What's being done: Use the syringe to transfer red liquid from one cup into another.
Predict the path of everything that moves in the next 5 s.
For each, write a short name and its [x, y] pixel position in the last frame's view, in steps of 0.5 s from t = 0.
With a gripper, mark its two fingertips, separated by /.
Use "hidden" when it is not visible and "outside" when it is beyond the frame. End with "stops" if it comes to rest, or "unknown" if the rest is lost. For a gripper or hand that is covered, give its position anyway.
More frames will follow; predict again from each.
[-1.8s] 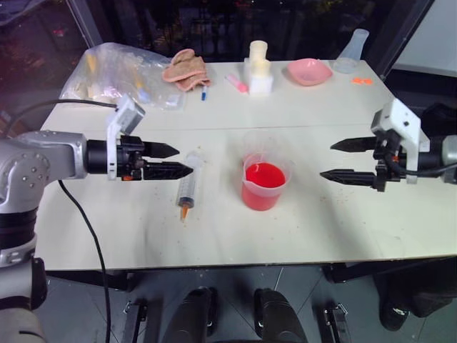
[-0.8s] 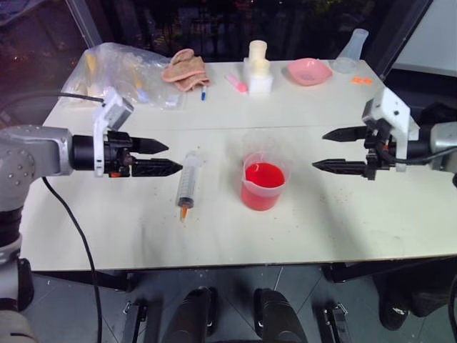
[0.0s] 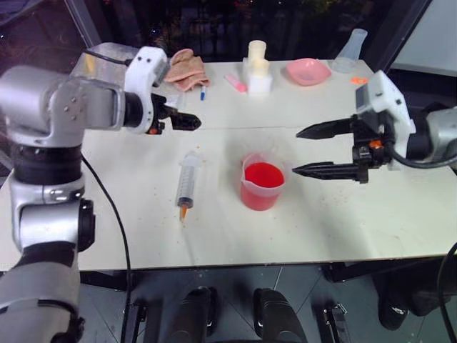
clear syringe with orange tip: [189, 183] [190, 182] [190, 182] [193, 181] [203, 137] [245, 105] [292, 107] [279, 140] [282, 146] stops
left gripper: [184, 112]/[201, 124] [176, 145]/[203, 152] [173, 170]/[204, 174] [180, 180]/[204, 181] [194, 132]/[214, 134] [240, 96]/[259, 104] [290, 96]/[309, 111] [277, 127]/[295, 140] [281, 133]/[298, 146] [279, 136]/[296, 149] [278, 136]/[295, 150]
right gripper: [296, 136]/[291, 170] [292, 138]/[288, 172] [294, 134]/[290, 168] [298, 133]/[293, 166] [310, 131]/[301, 162] [327, 113]/[312, 140] [343, 85]/[321, 107] [320, 91]/[296, 109] [305, 101]/[280, 116] [291, 106]/[283, 110] [290, 103]/[283, 107]

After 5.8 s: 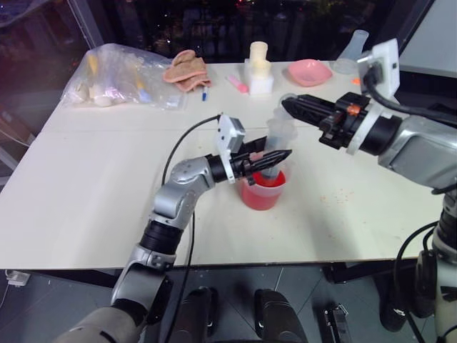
clear syringe with orange tip: [278, 142] [276, 123] [272, 99] [269, 98] [269, 102] [267, 103] [267, 106] [266, 108] [263, 99] [235, 65] [210, 95]
left gripper: [276, 137]/[292, 151] [273, 118]/[290, 131] [269, 93]/[288, 106] [266, 92]/[284, 104] [266, 96]/[284, 107] [264, 96]/[282, 107] [265, 96]/[283, 107] [264, 96]/[281, 106] [259, 89]/[277, 100] [227, 57]/[246, 62] [201, 88]/[220, 89]
right gripper: [288, 98]/[281, 102] [299, 88]/[289, 93] [311, 76]/[297, 83] [301, 63]/[287, 70] [279, 61]/[270, 65] [278, 60]/[271, 64] [277, 64]/[270, 68] [275, 70]/[267, 74] [274, 76]/[257, 84] [309, 84]/[288, 95] [328, 89]/[307, 100]

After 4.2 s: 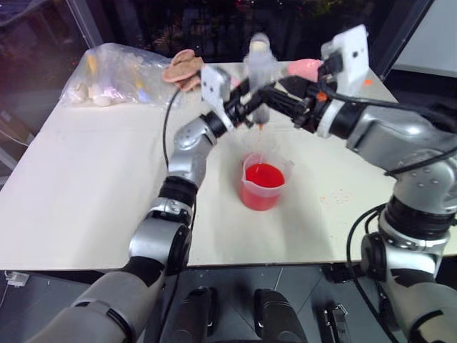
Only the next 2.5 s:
clear syringe with orange tip: [260, 84] [218, 53] [204, 123] [194, 179] [191, 184] [191, 185]
left gripper: [253, 76]/[271, 86] [209, 45]/[228, 46] [195, 116]/[215, 117] [179, 173]/[208, 174] [180, 135]/[208, 141] [174, 139]/[196, 148]
right gripper: [278, 80]/[256, 92] [329, 87]/[308, 97] [326, 90]/[306, 101] [324, 93]/[303, 104] [322, 105]/[303, 118] [297, 152]/[289, 173]

